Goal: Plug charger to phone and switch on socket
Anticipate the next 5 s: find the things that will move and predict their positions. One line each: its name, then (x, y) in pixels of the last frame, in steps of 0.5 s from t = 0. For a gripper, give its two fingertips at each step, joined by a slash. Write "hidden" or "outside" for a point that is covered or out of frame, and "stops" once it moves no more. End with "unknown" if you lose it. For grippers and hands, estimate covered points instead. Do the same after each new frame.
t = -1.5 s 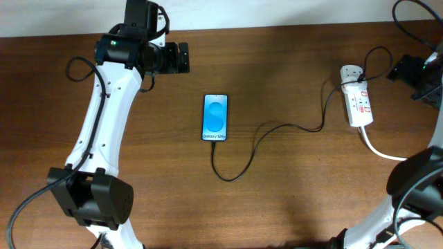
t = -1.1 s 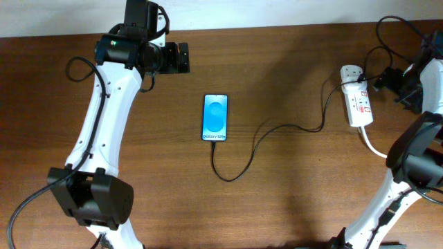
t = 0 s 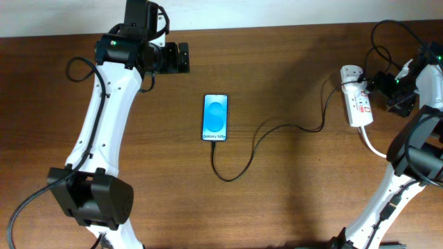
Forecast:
robot's right gripper: (365, 92)/(389, 109) (364, 92)/(388, 109) (363, 94)/(386, 111) (386, 85)/(414, 106) (358, 112)/(396, 126) (348, 137)/(387, 150) (309, 161)/(348, 150) (307, 149)/(347, 139) (308, 151)/(345, 147) stops

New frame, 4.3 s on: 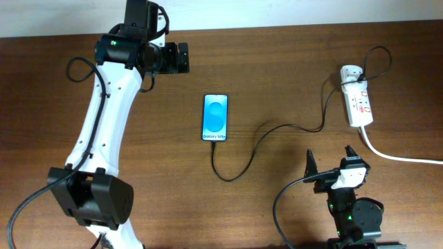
robot's left gripper: (151, 63)/(185, 61) (151, 63)/(185, 61) (149, 73)/(185, 72) (130, 139)/(166, 139) (122, 149)/(159, 149) (122, 147)/(161, 152) (112, 162)/(147, 157) stops

